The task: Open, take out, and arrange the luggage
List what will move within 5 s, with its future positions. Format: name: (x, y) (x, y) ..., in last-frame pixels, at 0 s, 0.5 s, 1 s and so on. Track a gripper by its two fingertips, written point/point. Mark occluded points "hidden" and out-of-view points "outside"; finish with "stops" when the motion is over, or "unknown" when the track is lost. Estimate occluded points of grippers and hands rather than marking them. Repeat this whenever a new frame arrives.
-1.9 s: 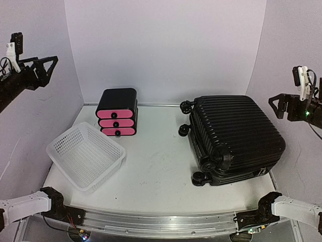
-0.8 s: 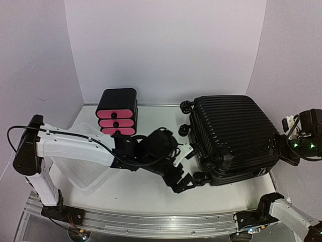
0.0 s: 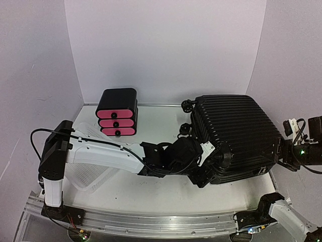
black ribbed hard-shell suitcase: (234, 138) (234, 138) (234, 138) (234, 138) (222, 137) (197, 125) (190, 120) (191, 120) (193, 121) (195, 121) (196, 124)
robot's left gripper: (202, 161)/(215, 176) (193, 149)/(208, 165) (213, 149)/(223, 164) (211, 156)/(216, 164) (190, 153)/(194, 161) (164, 140)/(169, 146) (166, 139)/(176, 146) (147, 112)/(165, 113) (154, 114)/(171, 109) (160, 117)/(173, 112) (163, 112)/(176, 108)
robot's right gripper: (260, 152)/(275, 160) (263, 147)/(279, 156) (266, 149)/(283, 155) (262, 151)/(277, 158) (256, 152)/(271, 160) (250, 148)/(265, 158) (245, 145)/(260, 155) (235, 107)/(251, 116) (223, 94)/(236, 104) (225, 103)/(233, 113) (228, 119)/(238, 129)

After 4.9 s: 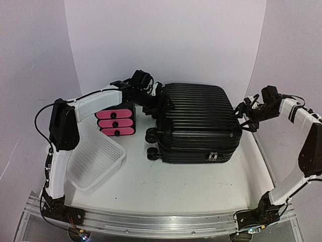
robot's left gripper: (162, 113)/(175, 109) (165, 107)/(177, 104) (154, 99)/(170, 100) (135, 115)/(151, 116) (135, 123)/(149, 124) (131, 134)/(143, 135) (128, 136)/(139, 138) (132, 147)/(143, 149) (160, 163)/(167, 170) (182, 165)/(188, 172) (184, 159)/(190, 164)
robot's right gripper: (229, 117)/(238, 127) (217, 138)/(231, 147) (231, 129)/(247, 135) (216, 144)/(233, 144) (190, 162)/(204, 157) (185, 165)/(195, 162) (189, 164)/(200, 163) (188, 166)/(201, 165) (191, 162)/(206, 160) (199, 156)/(214, 153) (207, 153)/(223, 150)

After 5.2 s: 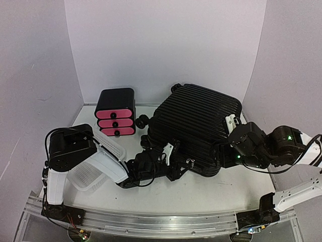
black ribbed hard-shell suitcase: (193, 128) (193, 128) (194, 128) (194, 128) (194, 128) (194, 128) (194, 128) (197, 130) (200, 131) (203, 131) (206, 131)
robot's left gripper: (184, 161)/(190, 165) (187, 161)/(190, 162) (188, 161)/(188, 161) (186, 160)/(186, 160) (186, 160)/(186, 161) (186, 161)/(186, 161) (180, 159)/(180, 159) (159, 150)/(159, 150) (153, 147)/(153, 147) (154, 139)/(154, 139) (159, 140)/(160, 140)
robot's right gripper: (211, 153)/(226, 150) (212, 153)/(227, 150) (217, 147)/(233, 144) (248, 129)/(264, 136) (234, 146)/(241, 154) (229, 147)/(235, 154) (231, 150)/(231, 151) (235, 151)/(236, 152) (239, 151)/(240, 152) (240, 150)/(241, 151) (255, 121)/(272, 128)

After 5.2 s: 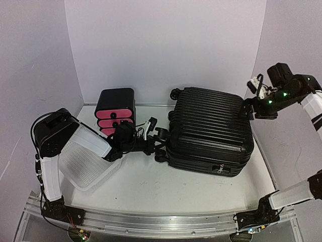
black ribbed hard-shell suitcase: (208, 131) (217, 133) (218, 133) (218, 133) (217, 133) (217, 133) (216, 132) (208, 131) (200, 129) (194, 128) (194, 128)
robot's left gripper: (165, 144)/(165, 144) (177, 157)/(178, 157) (175, 154)/(175, 154) (174, 149)/(174, 149) (174, 145)/(175, 146) (156, 123)/(164, 126) (173, 148)/(181, 155) (172, 153)/(183, 161) (160, 140)/(171, 146) (150, 137)/(161, 143) (135, 135)/(146, 143)
robot's right gripper: (238, 117)/(256, 117) (190, 154)/(192, 132) (176, 159)/(175, 138) (175, 152)/(175, 143) (176, 153)/(176, 142) (204, 118)/(222, 107) (255, 124)/(269, 136) (239, 128)/(249, 144) (220, 149)/(241, 150) (184, 165)/(203, 162) (185, 158)/(199, 159)

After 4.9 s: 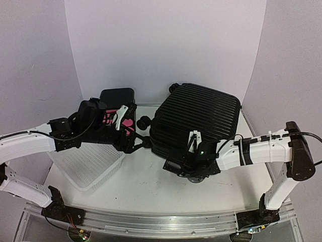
robot's left gripper: (136, 135)/(147, 142) (128, 132)/(138, 140) (122, 132)/(133, 141) (125, 138)/(140, 141) (132, 138)/(147, 138) (130, 136)/(146, 135) (129, 135)/(143, 134) (128, 135)/(142, 133) (131, 140)/(148, 135) (143, 142)/(160, 130) (139, 131)/(157, 123)
robot's right gripper: (185, 158)/(199, 159) (189, 159)/(198, 160) (196, 159)/(198, 159) (198, 159)/(199, 159) (191, 164)/(201, 163) (188, 162)/(200, 163) (193, 159)/(200, 160) (200, 160)/(200, 160) (202, 160)/(203, 160) (210, 162)/(210, 162) (197, 161)/(211, 160)

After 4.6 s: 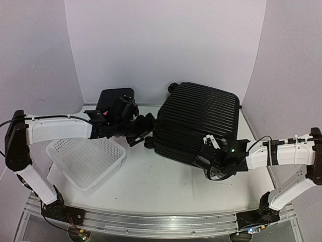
robot's left gripper: (143, 138)/(160, 126) (136, 129)/(154, 123) (128, 124)/(145, 120) (121, 120)/(138, 117) (124, 125)/(143, 123) (134, 129)/(151, 115) (146, 134)/(156, 116) (149, 125)/(153, 116) (148, 125)/(152, 116) (147, 125)/(151, 116) (141, 124)/(145, 116)
robot's right gripper: (213, 163)/(213, 163) (197, 159)/(209, 160) (198, 156)/(206, 158) (198, 155)/(203, 156) (202, 156)/(203, 156) (209, 157)/(210, 157) (209, 157)/(210, 157) (212, 159)/(212, 159) (226, 162)/(226, 162) (228, 162)/(229, 162) (222, 161)/(222, 161)

